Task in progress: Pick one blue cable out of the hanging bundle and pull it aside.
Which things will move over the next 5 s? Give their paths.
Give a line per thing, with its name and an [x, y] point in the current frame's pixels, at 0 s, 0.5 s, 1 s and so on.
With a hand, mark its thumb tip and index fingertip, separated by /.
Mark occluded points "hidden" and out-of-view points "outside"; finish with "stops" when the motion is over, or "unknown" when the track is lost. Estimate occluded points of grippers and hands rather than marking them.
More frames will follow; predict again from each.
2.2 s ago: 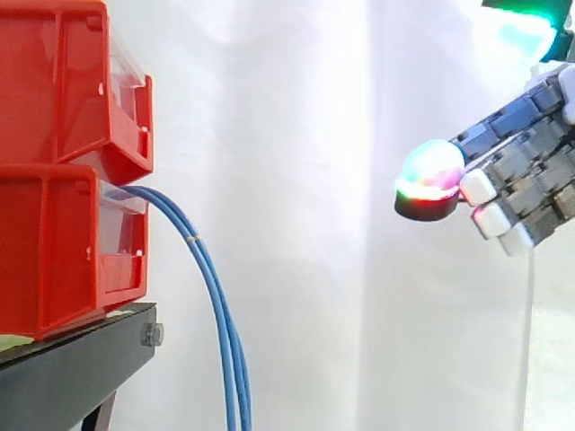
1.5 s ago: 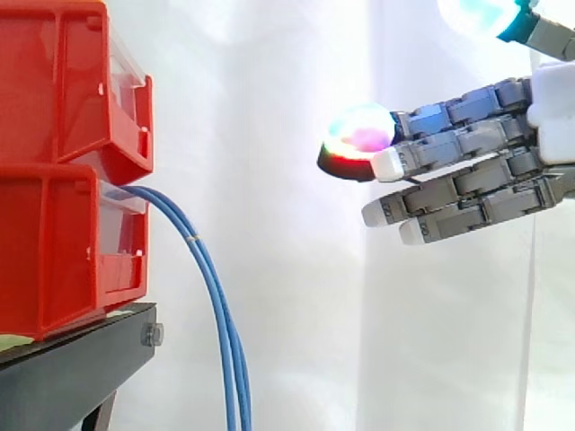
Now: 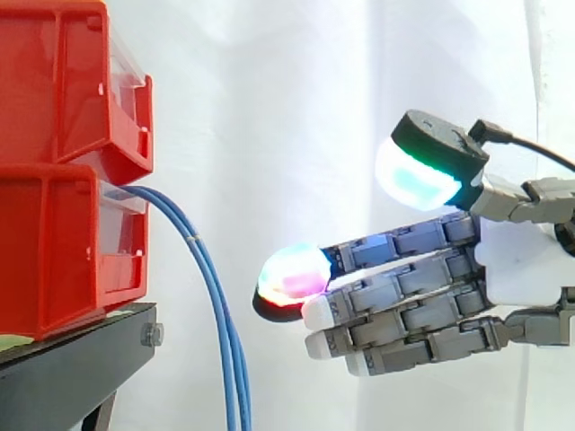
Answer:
blue cable with yellow band: [218, 287] [218, 287] [219, 287] [219, 286] [220, 285] [226, 285] [234, 285] [236, 284] [239, 282] [245, 278] [252, 274]
plain blue cable: [211, 287] [211, 287] [211, 287] [210, 287] [209, 286] [217, 286] [223, 286] [227, 286] [230, 286] [234, 284] [238, 280]
plain blue cable: [217, 283] [217, 283] [217, 282] [217, 282] [218, 281] [224, 282] [231, 282] [234, 282] [239, 280] [245, 277] [252, 272]
five-fingered robot hand: [404, 183]/[286, 274] [383, 233]/[265, 312] [342, 253]/[212, 345] [310, 256]/[161, 369] [326, 217]/[149, 355] [320, 221]/[162, 358] [313, 205]/[166, 328] [300, 206]/[180, 320] [290, 195]/[185, 300] [283, 185]/[188, 282] [277, 180]/[190, 268]

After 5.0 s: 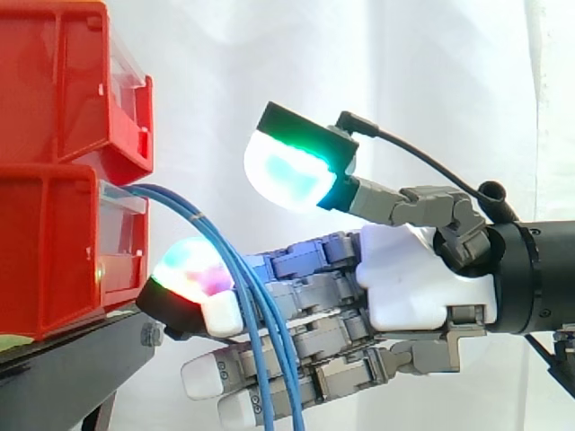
blue cable with yellow band: [252, 274] [259, 268] [276, 258] [286, 251] [293, 242] [294, 229] [297, 221] [300, 224] [303, 234] [307, 237] [311, 232]
plain blue cable: [238, 280] [239, 275] [263, 261] [282, 250] [289, 239] [290, 225] [293, 217] [296, 219] [299, 231] [303, 239] [312, 236]
plain blue cable: [252, 272] [258, 265] [272, 254] [282, 246] [289, 238] [292, 227] [296, 219] [298, 221] [301, 230] [306, 233] [306, 227]
five-fingered robot hand: [277, 180]/[190, 268] [266, 187]/[187, 247] [263, 173]/[204, 235] [264, 184]/[216, 230] [270, 183]/[223, 220] [277, 172]/[227, 206] [288, 163]/[230, 198] [291, 165]/[234, 201] [283, 177]/[242, 215] [295, 189]/[254, 231] [299, 181]/[254, 229]

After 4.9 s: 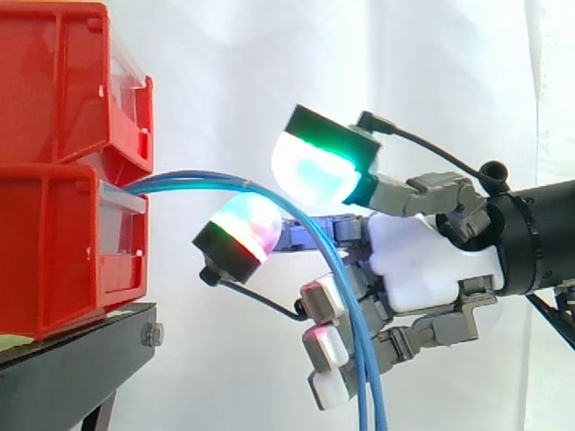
blue cable with yellow band: [311, 227] [308, 241] [303, 247] [311, 242] [328, 233] [323, 245] [318, 258] [334, 257] [339, 258] [327, 259] [315, 261]
plain blue cable: [309, 229] [310, 244] [302, 248] [316, 251] [325, 237] [322, 251] [319, 264] [291, 257] [271, 253] [262, 256] [254, 259]
plain blue cable: [305, 223] [305, 236] [303, 244] [314, 242] [325, 224] [320, 238] [315, 251] [324, 251] [326, 253] [319, 255] [312, 258]
five-fingered robot hand: [304, 178]/[252, 221] [300, 198]/[260, 243] [309, 222]/[266, 251] [323, 223]/[271, 243] [372, 254]/[284, 232] [357, 252]/[287, 252] [341, 250]/[291, 272] [349, 238]/[310, 273] [351, 234]/[318, 275] [342, 239]/[310, 278] [334, 244]/[302, 282]

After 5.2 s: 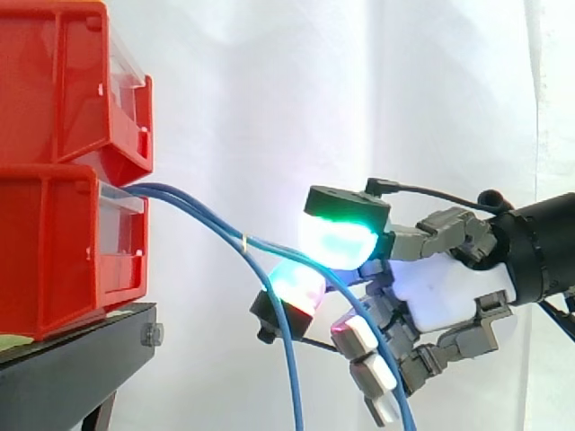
blue cable with yellow band: [311, 262] [304, 268] [297, 273] [290, 283] [296, 280] [313, 274] [316, 260] [329, 245] [341, 235] [349, 234] [351, 234]
plain blue cable: [251, 260] [227, 267] [204, 274] [184, 278] [183, 278] [194, 281] stops
plain blue cable: [309, 260] [266, 265] [223, 271] [190, 274] [189, 274] [204, 278] stops
five-fingered robot hand: [331, 246]/[298, 283] [315, 242]/[283, 287] [299, 238]/[268, 290] [287, 240]/[253, 300] [287, 240]/[252, 306] [286, 236]/[261, 289] [284, 224]/[261, 268] [295, 206]/[273, 256] [305, 200]/[284, 249] [313, 204]/[295, 248] [317, 201]/[302, 251]

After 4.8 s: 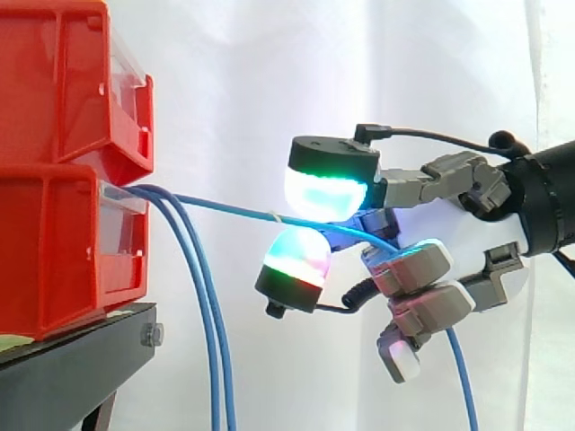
blue cable with yellow band: [351, 233] [351, 234] [350, 234] [337, 272] [314, 323] [304, 328] [293, 333] [289, 329] [287, 323] [284, 317] [287, 310]
five-fingered robot hand: [317, 199]/[301, 251] [317, 203]/[303, 251] [317, 207]/[305, 251] [331, 253]/[319, 292] [343, 314]/[330, 354] [346, 332]/[330, 371] [348, 349]/[331, 388] [347, 349]/[327, 385] [345, 344]/[322, 378] [344, 339]/[317, 371] [340, 329]/[312, 359]

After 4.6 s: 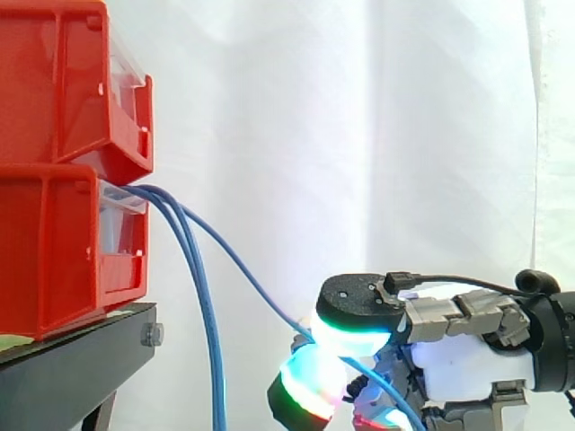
blue cable with yellow band: [284, 316] [287, 308] [291, 300] [292, 293] [292, 297] [284, 299] [261, 305] stops
five-fingered robot hand: [343, 339]/[316, 369] [339, 327]/[310, 356] [334, 315]/[305, 343] [338, 323]/[302, 344] [343, 319]/[301, 342] [335, 302]/[302, 346] [319, 317]/[287, 373] [316, 323]/[284, 381] [318, 326]/[285, 383] [319, 328]/[286, 384] [318, 318]/[283, 373]

